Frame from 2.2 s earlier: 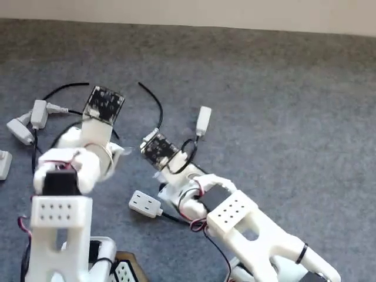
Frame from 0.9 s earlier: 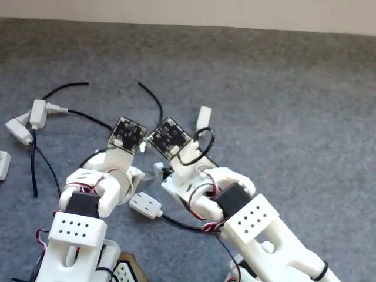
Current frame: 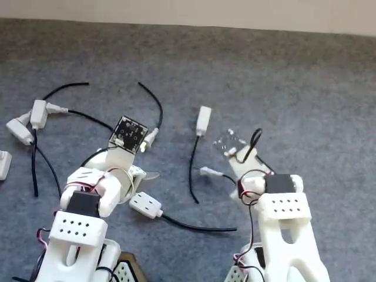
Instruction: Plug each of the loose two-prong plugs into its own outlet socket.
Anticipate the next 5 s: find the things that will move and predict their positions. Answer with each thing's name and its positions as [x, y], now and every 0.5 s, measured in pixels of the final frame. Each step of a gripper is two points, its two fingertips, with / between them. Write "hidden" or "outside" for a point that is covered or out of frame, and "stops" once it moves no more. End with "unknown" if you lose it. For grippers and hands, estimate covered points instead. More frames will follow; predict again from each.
white two-prong plug with black cord: [210, 172] [217, 177] hidden hidden hidden hidden hidden hidden hidden hidden [164, 160]
left gripper: [119, 169]/[160, 174] [119, 169]/[160, 174] [119, 169]/[160, 174] [118, 168]/[159, 172] [118, 168]/[159, 172] [118, 168]/[159, 172] [118, 168]/[159, 172] [118, 168]/[159, 172] [118, 168]/[159, 172] [103, 160]/[145, 158] [95, 155]/[143, 162]
right gripper: [226, 187]/[239, 173] [214, 189]/[230, 177] [210, 181]/[226, 174] [211, 179]/[224, 173] [211, 179]/[223, 174] [211, 179]/[222, 175] [211, 182]/[222, 176] [210, 182]/[221, 176] [213, 182]/[222, 177] [199, 176]/[207, 172] [166, 167]/[172, 160]

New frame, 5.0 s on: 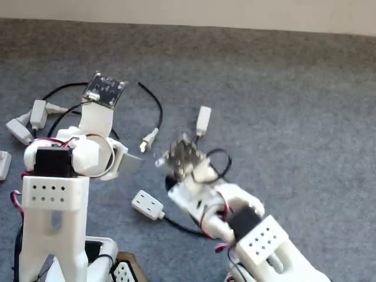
white two-prong plug with black cord: [164, 160] [157, 186] [157, 188] [161, 182] [162, 178] hidden hidden hidden hidden hidden hidden
left gripper: [95, 155]/[143, 162] [116, 154]/[160, 169] [126, 161]/[166, 175] [123, 160]/[162, 172] [93, 156]/[132, 165] [32, 149]/[72, 153] [2, 152]/[43, 159] [2, 153]/[42, 160] [2, 153]/[42, 160] [32, 139]/[75, 151] [78, 147]/[120, 156]
right gripper: [166, 167]/[172, 160] [159, 191]/[164, 184] [159, 192]/[164, 186] [160, 186]/[166, 179] [160, 185]/[164, 178] [154, 192]/[155, 184] [150, 193]/[150, 185] [150, 200]/[150, 192] [153, 202]/[152, 193] [160, 166]/[164, 157] [159, 178]/[163, 170]

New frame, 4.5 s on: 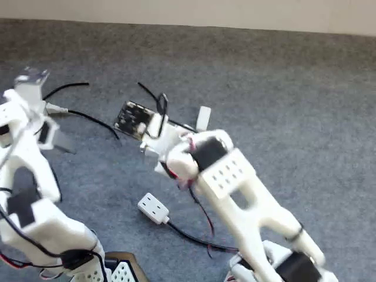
left gripper: [32, 139]/[75, 151] [78, 147]/[120, 156] [107, 163]/[148, 172] [92, 166]/[130, 178] [53, 159]/[90, 171] [15, 151]/[50, 164] [0, 148]/[34, 162] stops
right gripper: [160, 166]/[164, 157] [159, 178]/[163, 170] [164, 176]/[169, 169] [164, 177]/[168, 170] [161, 185]/[161, 179] [157, 194]/[153, 187] [154, 200]/[150, 193] [153, 204]/[148, 197] [154, 206]/[149, 199] stops

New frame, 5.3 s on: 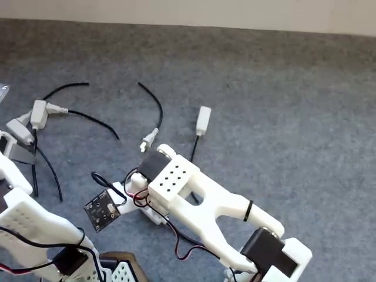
left gripper: [0, 148]/[35, 162] [0, 148]/[35, 162] [0, 148]/[35, 162] [0, 148]/[35, 162] [0, 148]/[35, 163] [5, 147]/[41, 163] [15, 144]/[51, 162] [62, 138]/[96, 163] [105, 148]/[130, 181] [124, 173]/[137, 208] [138, 184]/[148, 213]
right gripper: [154, 209]/[149, 202] [153, 210]/[148, 203] [152, 211]/[148, 204] [152, 213]/[147, 206] [151, 212]/[146, 205] [153, 199]/[149, 189] [156, 177]/[154, 162] [205, 157]/[214, 144] [239, 165]/[254, 156] [234, 197]/[248, 189] [233, 199]/[247, 191]

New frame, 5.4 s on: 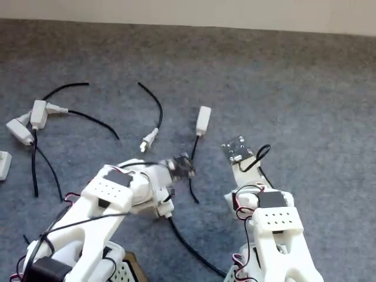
white outlet socket with black cord: [162, 200] [165, 194] [166, 191] [163, 186] [156, 172] [139, 160] [110, 149] [80, 137] [62, 130] hidden [70, 131]
white two-prong plug with black cord: [164, 201] [167, 196] [169, 193] [166, 188] [160, 175] [157, 167] hidden hidden hidden hidden [78, 141]
left gripper: [149, 193]/[157, 216] [128, 172]/[141, 184] [128, 163]/[150, 167] [147, 167]/[176, 171] [144, 165]/[167, 170] [129, 159]/[149, 164] [98, 145]/[116, 151] [67, 132]/[84, 138] [66, 111]/[93, 121] [112, 79]/[164, 96] [164, 107]/[193, 121]
right gripper: [233, 200]/[246, 193] [233, 200]/[246, 192] [233, 200]/[246, 192] [233, 200]/[246, 192] [233, 200]/[246, 192] [233, 200]/[246, 192] [233, 200]/[246, 192] [233, 200]/[246, 192] [236, 200]/[250, 192] [244, 199]/[258, 193] [243, 199]/[257, 192]

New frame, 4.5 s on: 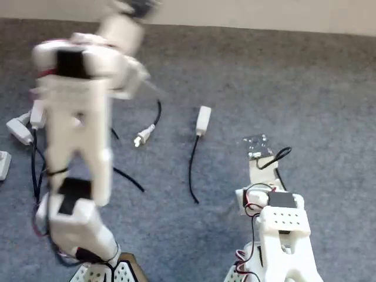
white outlet socket with black cord: [203, 121] [203, 121] [200, 118] [193, 115] [192, 114] [186, 106] [178, 97] [151, 171] [140, 214] [132, 207] [132, 207]
left gripper: [112, 79]/[164, 96] [164, 107]/[193, 121] [181, 116]/[200, 129] [160, 103]/[185, 116] [174, 113]/[197, 124] [172, 107]/[189, 119] [163, 97]/[175, 110] [137, 164]/[138, 182] [127, 206]/[128, 226] [113, 194]/[120, 214] [92, 166]/[107, 174]
right gripper: [244, 199]/[258, 193] [243, 199]/[257, 192] [242, 199]/[256, 192] [239, 198]/[253, 191] [239, 198]/[253, 191] [239, 197]/[253, 190] [239, 196]/[253, 189] [237, 198]/[251, 191] [237, 198]/[251, 191] [234, 196]/[248, 188] [217, 185]/[231, 176]

